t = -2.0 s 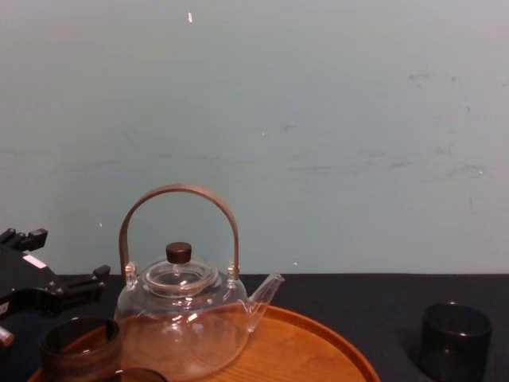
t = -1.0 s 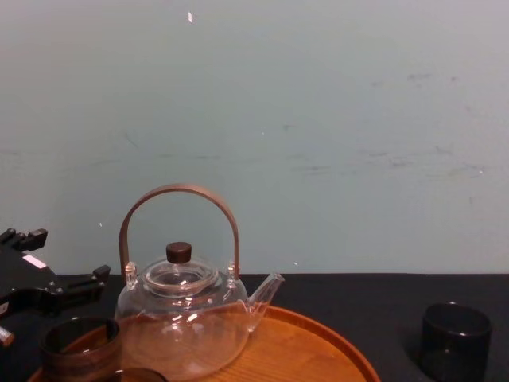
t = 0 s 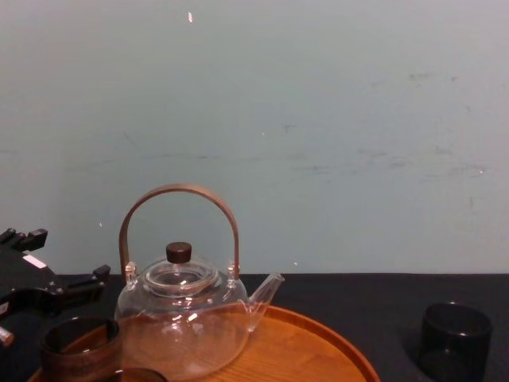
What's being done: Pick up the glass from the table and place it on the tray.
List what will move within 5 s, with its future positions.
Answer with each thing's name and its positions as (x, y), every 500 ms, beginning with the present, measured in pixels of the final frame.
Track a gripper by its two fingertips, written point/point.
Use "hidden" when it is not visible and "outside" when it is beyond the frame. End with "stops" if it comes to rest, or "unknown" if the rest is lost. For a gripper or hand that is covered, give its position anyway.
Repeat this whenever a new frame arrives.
smoky glass cup: hidden hidden hidden (401, 340) (318, 339) (280, 362) hidden hidden hidden hidden hidden
right gripper: outside outside outside (375, 349)/(404, 297) (294, 350)/(324, 295) (252, 380)/(286, 328) (247, 380)/(280, 358) (243, 380)/(276, 380) (240, 380)/(277, 380) (237, 380)/(279, 380) (267, 380)/(304, 377)

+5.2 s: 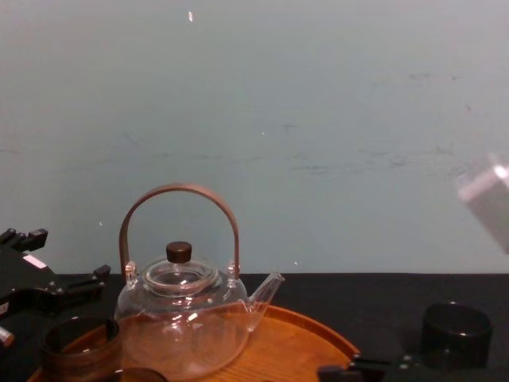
smoky glass cup: (455, 342) (455, 342) (455, 342) (455, 342) (455, 342) (455, 342) (455, 342) (455, 342) (454, 340) (451, 330) (448, 320)
right gripper: (286, 380)/(321, 375) (386, 380)/(411, 345) (463, 380)/(480, 337) (479, 380)/(491, 336) (472, 350)/(507, 318) (457, 345)/(502, 319) (439, 339)/(490, 317) (428, 334)/(477, 312) (426, 333)/(472, 312) (425, 322)/(468, 302) (423, 312)/(464, 291)

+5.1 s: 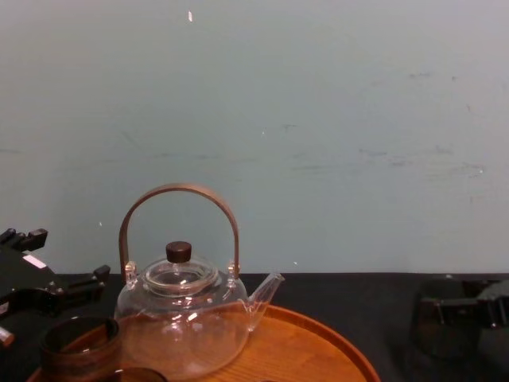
smoky glass cup: (448, 318) (390, 283) (332, 298) (312, 326) (308, 347) (309, 357) stops
right gripper: (423, 310)/(464, 289) (367, 277)/(406, 251) (309, 292)/(348, 263) (289, 321)/(327, 290) (284, 345)/(322, 312) (283, 357)/(321, 321) (283, 361)/(323, 323) (283, 359)/(325, 323) (303, 354)/(342, 317) (361, 335)/(399, 297) (437, 297)/(480, 263)

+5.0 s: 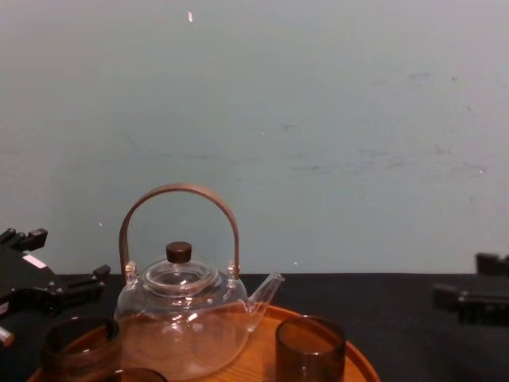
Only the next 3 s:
right gripper: (437, 297)/(480, 263) (454, 301)/(492, 268) (471, 305)/(504, 273) (478, 307)/(507, 275) stops

